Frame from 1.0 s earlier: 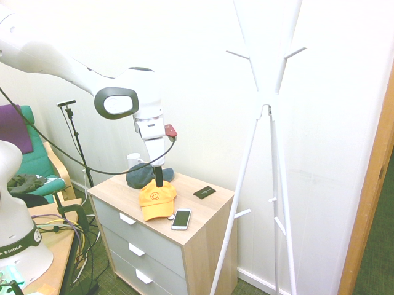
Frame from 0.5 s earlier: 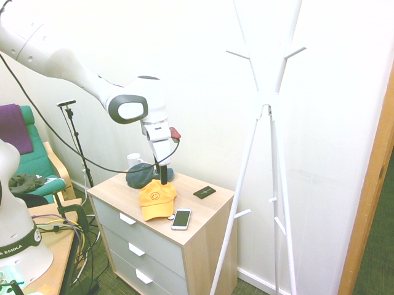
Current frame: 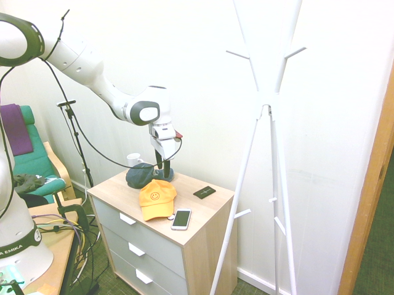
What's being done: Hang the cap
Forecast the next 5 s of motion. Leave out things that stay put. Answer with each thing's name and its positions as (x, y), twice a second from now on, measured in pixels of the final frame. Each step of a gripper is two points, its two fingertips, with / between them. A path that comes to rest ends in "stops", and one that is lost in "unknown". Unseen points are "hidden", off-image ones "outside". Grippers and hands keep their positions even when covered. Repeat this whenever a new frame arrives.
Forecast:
yellow smiley cap: (158, 200) (158, 200) (158, 200) (158, 200) (159, 201) (162, 198) (173, 188) (188, 169) (188, 139) (193, 104) (194, 77)
gripper: (167, 174)/(160, 166) (159, 177)/(153, 171) (158, 186)/(151, 181) (159, 186)/(151, 181) (158, 186)/(153, 182) (159, 182)/(157, 181) (167, 174)/(167, 173) (182, 151)/(182, 151) (178, 120)/(178, 121) (183, 89)/(183, 90) (185, 56)/(185, 57)

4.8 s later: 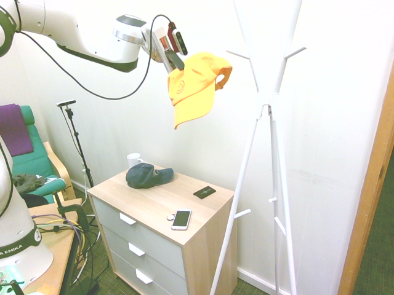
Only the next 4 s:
yellow smiley cap: (196, 86) (192, 62) (194, 52) (203, 63) (213, 74) (220, 83) (223, 89) (230, 93) (232, 93)
gripper: (184, 68)/(185, 69) (181, 42)/(181, 42) (181, 30)/(182, 31) (191, 43)/(192, 44) (199, 60)/(199, 61) (207, 77)/(207, 77) (207, 82)/(208, 83) (205, 83)/(208, 87) (202, 90)/(204, 90)

